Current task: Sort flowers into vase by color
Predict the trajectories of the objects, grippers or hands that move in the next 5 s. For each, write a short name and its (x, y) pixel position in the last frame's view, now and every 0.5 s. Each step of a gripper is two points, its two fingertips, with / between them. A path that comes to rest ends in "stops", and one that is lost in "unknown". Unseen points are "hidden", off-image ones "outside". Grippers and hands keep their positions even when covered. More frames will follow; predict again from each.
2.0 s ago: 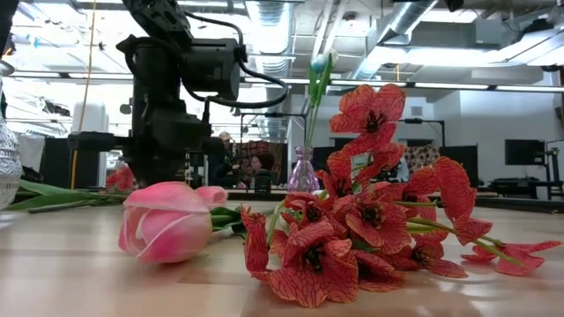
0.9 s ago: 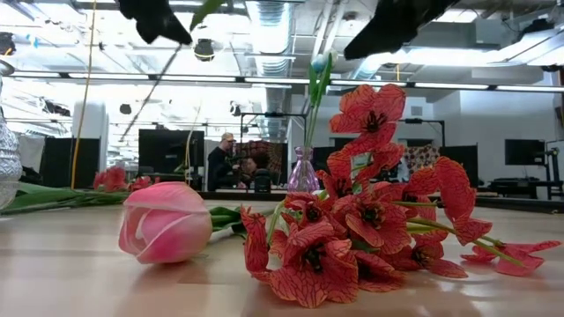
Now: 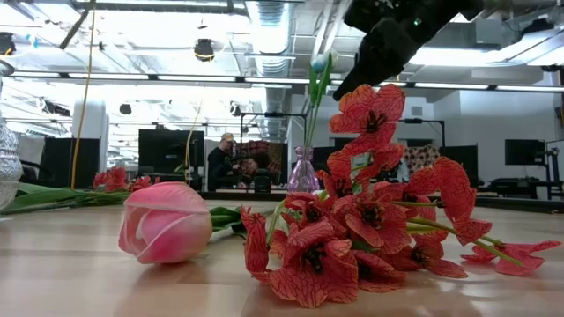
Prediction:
small pink tulip: (83, 18) hidden hidden (8, 12) hidden (18, 25) (19, 21) stops
robot's left gripper: outside outside outside outside outside outside outside outside (122, 14)/(123, 1) (132, 33)/(135, 23) (137, 42)/(140, 34)
robot's right gripper: (335, 98)/(335, 99) (336, 100)/(335, 101) (336, 100)/(336, 101) (336, 100)/(336, 101) (336, 99)/(336, 101) (336, 99)/(336, 101) (336, 99)/(336, 101) (331, 85)/(327, 88) (324, 126)/(318, 127) (333, 171)/(322, 170) (341, 202)/(332, 200)

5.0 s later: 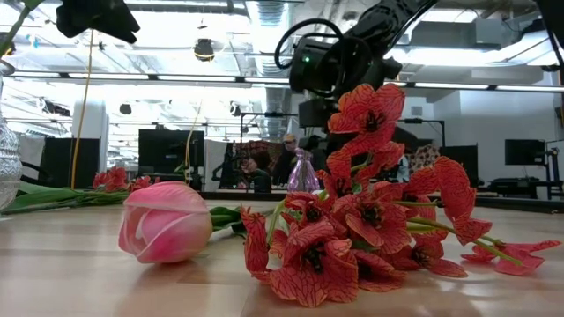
white tulip: hidden hidden hidden hidden (263, 141) (265, 38) (275, 16) (260, 18) (266, 18) (301, 16) (302, 20)
red multi-blossom flower stem: (368, 217) (368, 217) (358, 216) (337, 214) (309, 210) stops
robot's right gripper: (341, 202)/(332, 200) (342, 202)/(331, 200) (347, 223)/(335, 220) (344, 217)/(344, 217) (318, 160)/(318, 160) (303, 64)/(303, 64) (281, 29)/(281, 29) (263, 34)/(263, 34) (270, 36)/(270, 36) (307, 24)/(307, 24) (300, 34)/(300, 34)

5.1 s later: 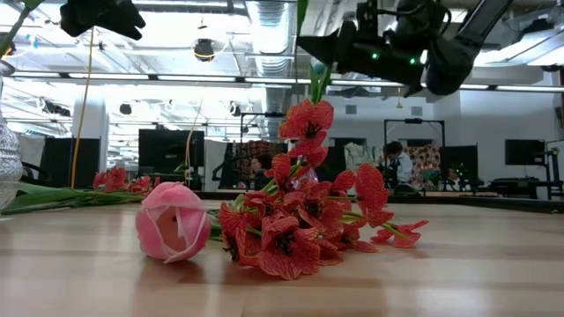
white tulip: (300, 21) (299, 26) (296, 40) (295, 55) (274, 77) stops
peach-pink tulip: (48, 195) (48, 195) (48, 195) (48, 195) (48, 195) (48, 195) (48, 195) (48, 195) (48, 195) (48, 197) (60, 184)
robot's left gripper: (142, 38)/(145, 29) (142, 37)/(145, 28) (142, 37)/(145, 28) (142, 38)/(145, 28) (141, 38)/(145, 28) (142, 39)/(146, 29) (119, 72)/(125, 66) (80, 114)/(86, 109) (53, 159)/(61, 156) (50, 184)/(54, 185) (54, 194)/(57, 196)
robot's right gripper: (297, 40)/(297, 40) (296, 50)/(296, 50) (292, 64)/(293, 64) (293, 78)/(294, 79) (290, 92)/(295, 96) (304, 90)/(308, 95) (315, 64)/(317, 72) (316, 50)/(316, 59) stops

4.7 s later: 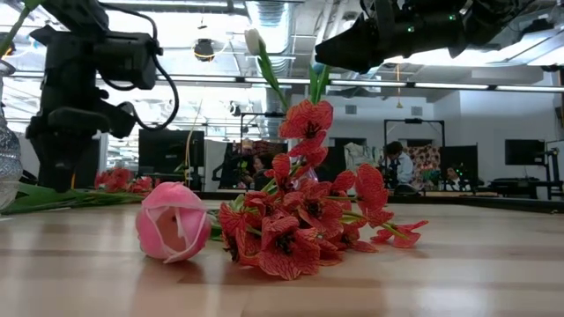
peach-pink tulip: (48, 197) (68, 176) (87, 154) (106, 133) (126, 114) (147, 96) (149, 94) (150, 92) (151, 91) (153, 84) (175, 71)
robot's left gripper: (55, 190)/(59, 191) (50, 199)/(52, 200) (70, 174)/(70, 174) (137, 133)/(137, 133) (157, 102)/(157, 102) (163, 99)/(163, 98) (166, 96)/(166, 96) (168, 93)/(168, 93) (170, 93)/(169, 91) (193, 64)/(189, 54) (183, 22)/(180, 11)
robot's right gripper: (316, 49)/(315, 58) (316, 49)/(315, 58) (316, 49)/(315, 58) (316, 40)/(314, 51) (307, 11)/(305, 19) (255, 35)/(255, 38) (229, 72)/(230, 63) (242, 94)/(241, 83) (242, 89)/(242, 88) (246, 93)/(246, 93) (240, 81)/(240, 81)

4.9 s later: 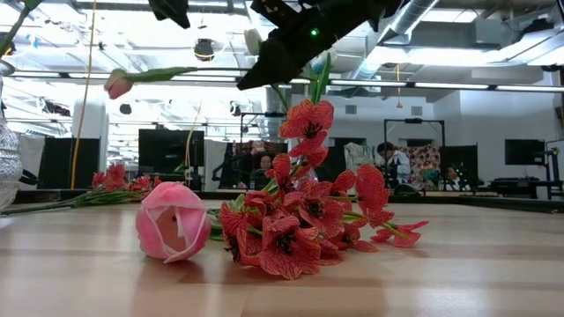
peach-pink tulip: (164, 75) (218, 53) (271, 32) (273, 33) (273, 32) (273, 26) (272, 14) (269, 5) (273, 15) (265, 20) hidden
robot's left gripper: (187, 28)/(183, 16) outside outside outside outside outside outside outside outside outside outside
robot's right gripper: (242, 86)/(242, 86) (229, 49)/(229, 49) (232, 16)/(232, 16) (236, 18)/(236, 18) (234, 19)/(234, 19) outside outside outside outside outside outside

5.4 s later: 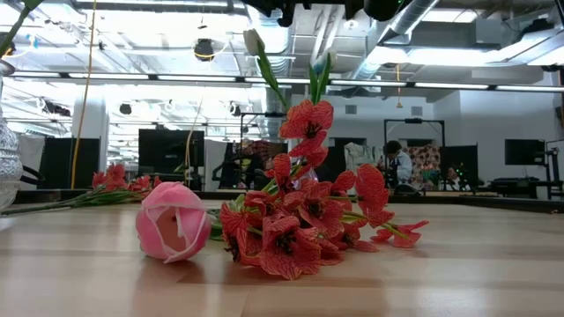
peach-pink tulip: hidden hidden hidden (7, 6) (10, 12) (10, 10) (13, 9) (22, 14) (25, 15) (31, 15) (40, 14)

